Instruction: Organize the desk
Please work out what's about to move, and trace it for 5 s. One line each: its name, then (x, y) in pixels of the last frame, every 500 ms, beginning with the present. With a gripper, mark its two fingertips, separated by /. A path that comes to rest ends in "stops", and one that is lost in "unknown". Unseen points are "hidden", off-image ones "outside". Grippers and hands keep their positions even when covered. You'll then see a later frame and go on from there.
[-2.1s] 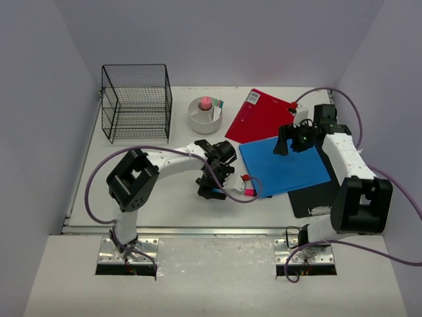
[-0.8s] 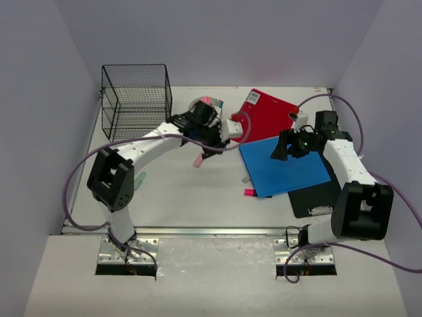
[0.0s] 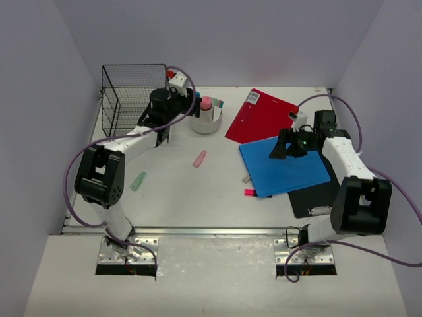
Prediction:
blue-capped black highlighter: (197, 105) (196, 103) (199, 109) (202, 114) (206, 120) (206, 120) (206, 120) (206, 120) hidden (206, 120) (206, 120)
pink-capped black highlighter: (258, 193) (258, 193) (258, 193) (258, 193) (258, 193) (258, 193) (258, 193) (257, 197) (231, 177) (220, 135) (226, 102)
robot's left gripper: (197, 96)/(200, 98) (196, 94)/(199, 96) (197, 99)/(200, 100) (194, 102)/(205, 107) (177, 84)/(193, 90) (142, 88)/(162, 97) (144, 95)/(164, 103) (145, 95)/(164, 103) (143, 99)/(163, 104) (142, 99)/(162, 103) (146, 102)/(165, 103)
robot's right gripper: (270, 156)/(283, 153) (270, 155)/(283, 154) (270, 153)/(283, 152) (270, 156)/(283, 152) (253, 172)/(261, 160) (254, 194)/(257, 184) (250, 197)/(251, 188) (249, 200)/(249, 193) (229, 190)/(229, 186) (211, 128)/(213, 126) (228, 93)/(231, 93)

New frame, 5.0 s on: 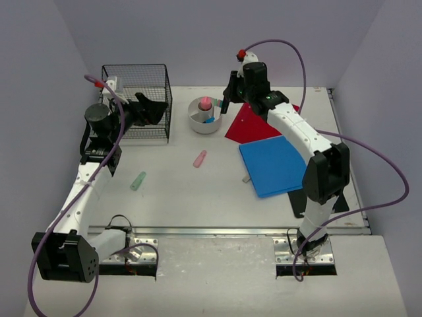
pink-capped black highlighter: (226, 100) (223, 104) (207, 111) (203, 111) (202, 114) (202, 117) (208, 122) (211, 121) (213, 118) stops
robot's left gripper: (146, 102)/(165, 104) (145, 102)/(164, 104) (143, 103)/(162, 106) (142, 104)/(162, 108) (142, 106)/(162, 110) (139, 107)/(159, 110) (138, 107)/(159, 110) (138, 107)/(159, 110) (138, 109)/(159, 113) (132, 126)/(154, 135) (131, 171)/(145, 181)
robot's right gripper: (227, 91)/(231, 91) (225, 96)/(228, 95) (206, 100)/(210, 99) (202, 105)/(205, 103) (199, 103)/(202, 102) (199, 107)/(202, 106) (205, 116)/(209, 115) (209, 118)/(220, 115) (210, 116)/(222, 113) (221, 91)/(239, 86) (241, 128)/(257, 123)

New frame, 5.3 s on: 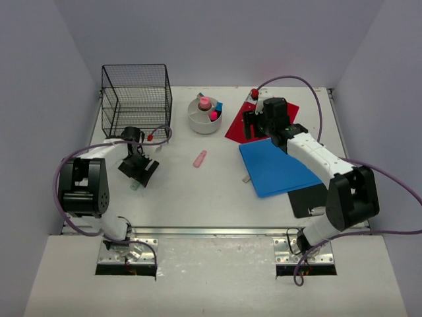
pale green mini highlighter: (138, 181) (145, 173) (154, 165) (169, 140) (184, 115) (193, 100) hidden (206, 120) hidden hidden hidden
robot's left gripper: (133, 177)/(145, 186) (144, 177)/(149, 181) (158, 159)/(161, 161) (184, 113)/(186, 115) (192, 94)/(195, 95) (196, 99)/(199, 100) (200, 108)/(204, 110) (195, 102)/(205, 109) (199, 144)/(210, 152) (202, 150)/(213, 157) (203, 157)/(205, 158)
robot's right gripper: (245, 130)/(261, 125) (245, 131)/(260, 127) (245, 131)/(260, 127) (248, 131)/(264, 127) (252, 137)/(268, 132) (250, 140)/(266, 134) (249, 143)/(264, 135) (249, 144)/(264, 136) (248, 144)/(266, 136) stops

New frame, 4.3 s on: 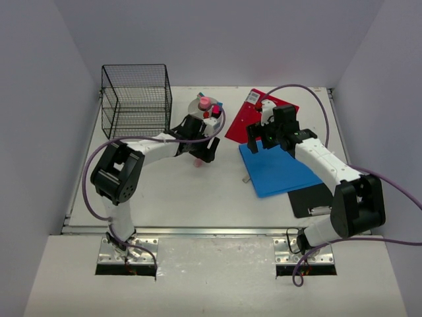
pale pink mini highlighter: (200, 158) (200, 158) (203, 144) hidden (201, 102) (200, 106) (198, 114) hidden hidden hidden (196, 120)
robot's left gripper: (202, 151)/(213, 159) (201, 155)/(208, 159) (203, 151)/(205, 152) (202, 108)/(205, 109) (200, 101)/(203, 102) (200, 105)/(203, 106) (200, 110)/(202, 112) (196, 109)/(204, 114) (187, 77)/(198, 84) (164, 107)/(176, 111) (164, 114)/(177, 118)
robot's right gripper: (249, 145)/(268, 137) (249, 145)/(268, 137) (249, 146)/(268, 138) (249, 146)/(268, 138) (248, 146)/(267, 138) (248, 146)/(266, 138) (248, 148)/(266, 140) (249, 149)/(266, 139) (248, 150)/(252, 137) (250, 183)/(245, 172) (247, 179)/(242, 169)

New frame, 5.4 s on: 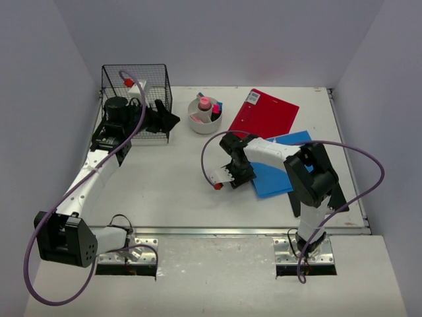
small beige eraser: hidden (253, 180) (226, 158) (203, 122) (192, 95) (191, 96) hidden hidden hidden hidden hidden
robot's left gripper: (165, 115)/(177, 118) (166, 117)/(178, 120) (159, 119)/(178, 122) (152, 118)/(170, 117) (149, 118)/(167, 116) (148, 120)/(165, 117) (149, 121)/(165, 118) (148, 121)/(164, 118) (141, 119)/(160, 119) (146, 137)/(163, 141) (206, 166)/(216, 167)
robot's right gripper: (247, 181)/(241, 173) (248, 182)/(247, 182) (219, 159)/(219, 157) (197, 104)/(198, 103) (190, 93)/(192, 92) (189, 90)/(191, 89) (190, 95)/(191, 93) (187, 101)/(194, 93) (194, 86)/(203, 77) (256, 112)/(268, 105) (285, 150)/(296, 145)

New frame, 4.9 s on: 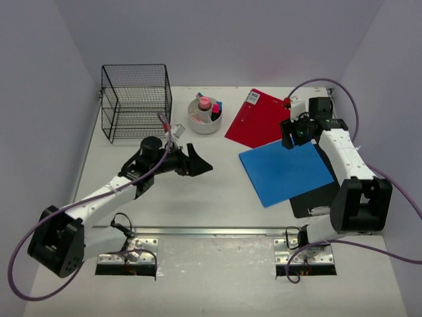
blue folder: (287, 170) (287, 170) (287, 170) (287, 170) (281, 168) (268, 164) (257, 163) (263, 157) (250, 168) (244, 175) (248, 175)
robot's left gripper: (199, 163)/(210, 166) (231, 160)/(239, 158) (238, 160)/(244, 157) (246, 162)/(251, 159) (251, 160)/(252, 159) (241, 149)/(241, 149) (225, 151)/(225, 151) (226, 151)/(226, 151) (215, 150)/(216, 158) (201, 165)/(209, 189) (195, 179)/(206, 184)
robot's right gripper: (283, 143)/(295, 138) (286, 153)/(297, 148) (286, 150)/(298, 145) (286, 149)/(299, 143) (285, 149)/(298, 143) (280, 146)/(296, 134) (271, 150)/(280, 128) (260, 156)/(261, 132) (263, 172)/(263, 169) (265, 186)/(266, 184) (266, 187)/(266, 184)

